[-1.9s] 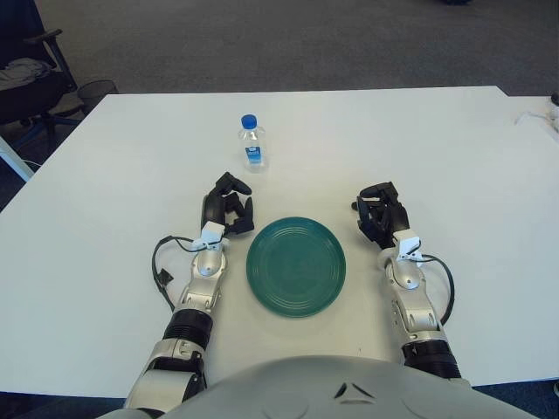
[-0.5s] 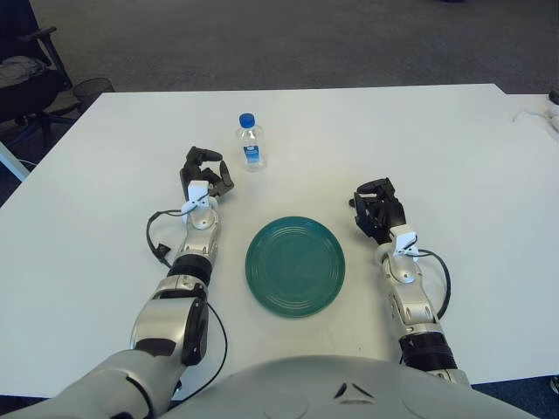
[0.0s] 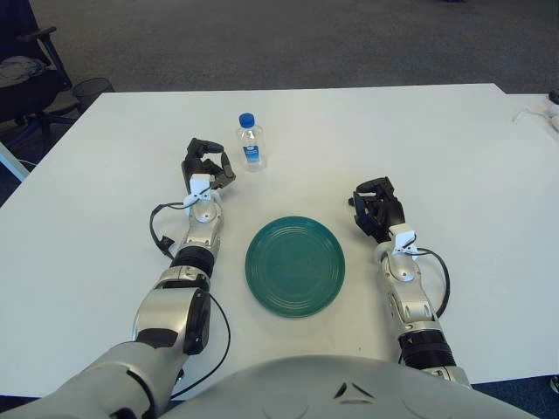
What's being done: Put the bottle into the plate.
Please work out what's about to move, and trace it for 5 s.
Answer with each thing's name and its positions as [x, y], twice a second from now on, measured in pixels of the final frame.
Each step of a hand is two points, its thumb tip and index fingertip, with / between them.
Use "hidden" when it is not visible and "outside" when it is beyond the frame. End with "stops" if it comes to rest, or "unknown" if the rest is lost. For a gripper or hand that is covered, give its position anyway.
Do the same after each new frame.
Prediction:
left robot hand: [224, 153]/[223, 149] [228, 154]/[227, 149] [245, 154]/[238, 148] [237, 148]/[224, 146] [228, 144]/[212, 145] [222, 143]/[206, 143] [231, 149]/[206, 134] [243, 161]/[206, 132] [250, 171]/[207, 136] [257, 172]/[215, 136] [264, 168]/[224, 134]

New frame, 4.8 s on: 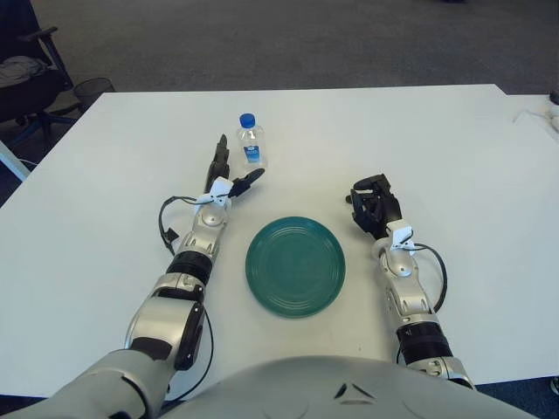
left robot hand: [264, 169]/[224, 134] [265, 165]/[225, 133] [266, 161]/[226, 131] [266, 158]/[224, 131] [264, 155]/[220, 134] [263, 153]/[218, 134] [263, 153]/[219, 134] [266, 155]/[224, 133] [270, 156]/[231, 133] [276, 158]/[237, 133] [281, 159]/[243, 134]

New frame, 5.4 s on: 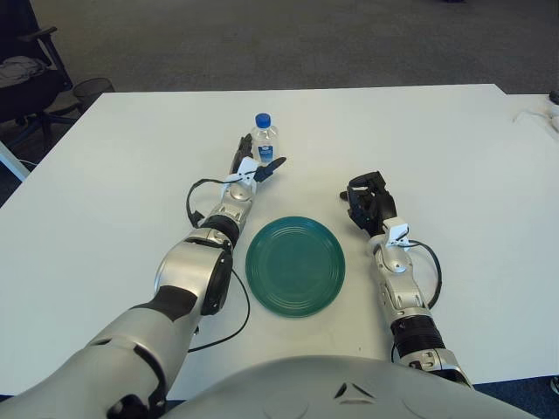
clear plastic bottle with blue cap: [265, 143] [264, 142] [266, 143] [270, 144] [275, 145] [276, 144] [275, 136] [279, 102] [289, 111] [288, 156] [287, 202]
left robot hand: [286, 158]/[249, 134] [278, 153]/[252, 139] [274, 149]/[256, 142] [277, 149]/[259, 143] [281, 151]/[265, 143] [282, 151]/[265, 142] [280, 145]/[263, 133] [286, 119]/[266, 98] [290, 131]/[279, 95] [282, 172]/[285, 138] [273, 214]/[291, 181]

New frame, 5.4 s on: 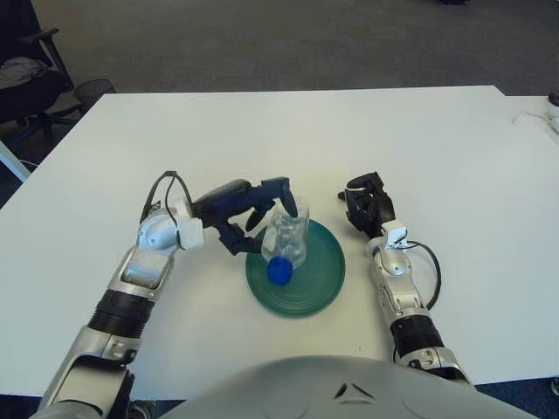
clear plastic bottle with blue cap: [286, 239] [280, 260] [284, 264] [286, 261] [288, 256] [305, 259] [313, 260] [321, 261] [327, 262] stops
left robot hand: [266, 247]/[295, 216] [261, 261]/[292, 243] [266, 265]/[297, 250] [268, 264]/[298, 248] [266, 257]/[299, 235] [270, 247]/[304, 210] [264, 218]/[284, 169] [259, 188]/[263, 127] [251, 164]/[244, 101] [229, 161]/[225, 133] [220, 166]/[219, 158]

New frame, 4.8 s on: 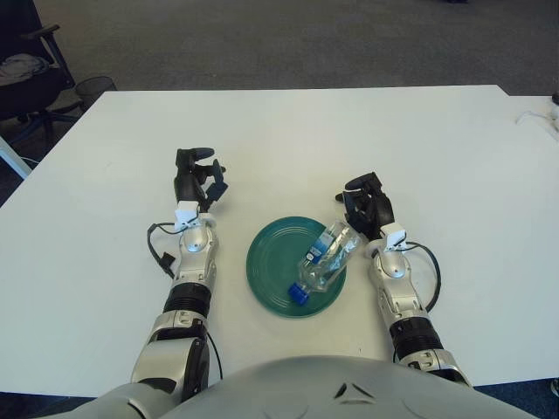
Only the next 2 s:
left robot hand: [216, 160]/[214, 152] [223, 177]/[222, 170] [225, 192]/[226, 185] [228, 196]/[230, 189] [230, 199]/[232, 192]

